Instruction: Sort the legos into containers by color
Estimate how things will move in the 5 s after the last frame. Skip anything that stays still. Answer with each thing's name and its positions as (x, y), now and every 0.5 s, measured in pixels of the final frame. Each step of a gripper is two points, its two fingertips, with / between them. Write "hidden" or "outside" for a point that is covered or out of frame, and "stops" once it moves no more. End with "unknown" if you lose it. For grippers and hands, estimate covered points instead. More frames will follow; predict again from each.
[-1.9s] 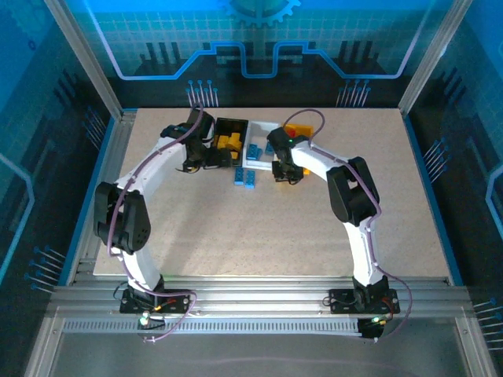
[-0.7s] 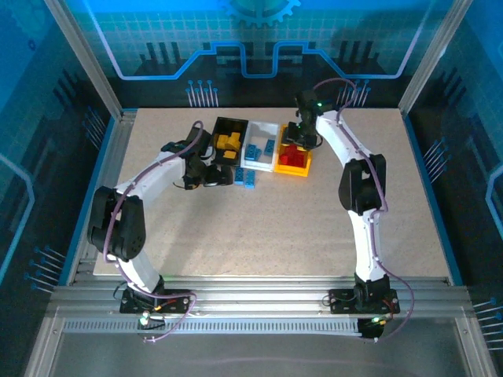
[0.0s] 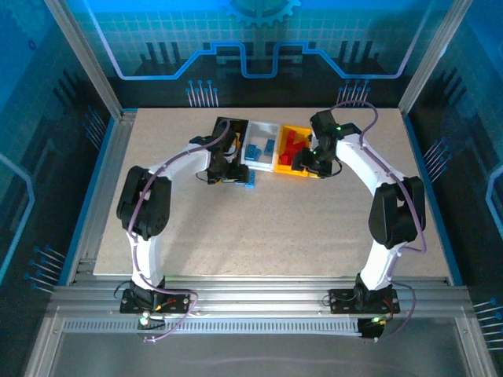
blue lego brick: (239, 176) (238, 176) (237, 177) (234, 173) (230, 170) (246, 151) (260, 151) (263, 154) stops
robot's left gripper: (222, 182)/(244, 181) (232, 177)/(247, 176) (234, 178)/(242, 177) (228, 185)/(235, 185) (223, 179)/(230, 178) (244, 147)/(250, 147) (253, 150)/(266, 147) (250, 154)/(266, 150) (231, 176)/(250, 176) (236, 190)/(253, 191) (242, 183)/(258, 185)
robot's right gripper: (295, 170)/(309, 175) (299, 170)/(312, 174) (301, 174)/(314, 179) (299, 173)/(312, 178) (292, 173)/(305, 179) (302, 184)/(314, 190) (306, 183)/(319, 189) (301, 183)/(314, 188) (290, 192)/(303, 197) (288, 194)/(301, 199) (288, 189)/(302, 193)

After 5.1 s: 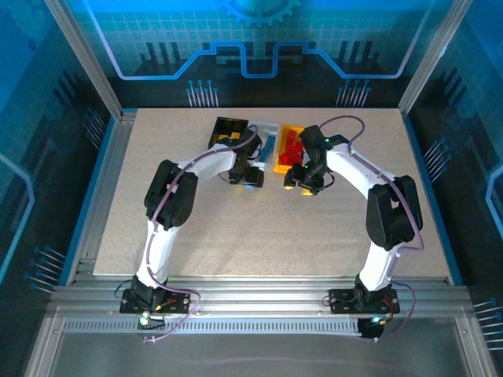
blue lego brick: (250, 179) (244, 183) (238, 187) (239, 183) (250, 166) (262, 150) (267, 148) stops
robot's left gripper: (243, 184)/(257, 185) (244, 183)/(252, 184) (234, 194)/(242, 196) (236, 168)/(243, 169) (251, 148)/(259, 148) (247, 146)/(263, 144) (237, 144)/(261, 142) (216, 175)/(242, 173) (193, 188)/(220, 186) (182, 184)/(210, 183) (170, 185)/(199, 187)
robot's right gripper: (288, 188)/(302, 192) (290, 188)/(304, 193) (288, 188)/(301, 193) (290, 194)/(303, 199) (292, 187)/(305, 192) (289, 184)/(303, 189) (285, 188)/(299, 193) (283, 182)/(297, 187) (285, 148)/(311, 152) (309, 156)/(339, 147) (334, 174)/(363, 171)

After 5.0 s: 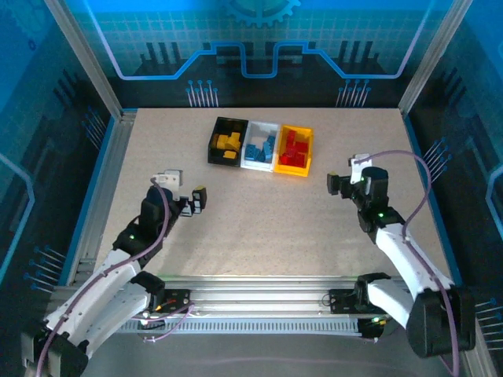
robot's left gripper: (170, 185)/(199, 187) (151, 181)/(182, 178) (154, 178)/(182, 175) (158, 173)/(185, 171) (163, 175)/(188, 175) (161, 175)/(186, 175) (165, 177)/(189, 177) stops
robot's right gripper: (334, 174)/(364, 171) (326, 177)/(353, 174) (326, 177)/(352, 173) (322, 177)/(348, 172) (322, 179)/(348, 173) (323, 183)/(349, 177) (324, 181)/(351, 175) (326, 183)/(352, 178) (326, 177)/(353, 173) (321, 176)/(347, 171) (322, 178)/(347, 172)

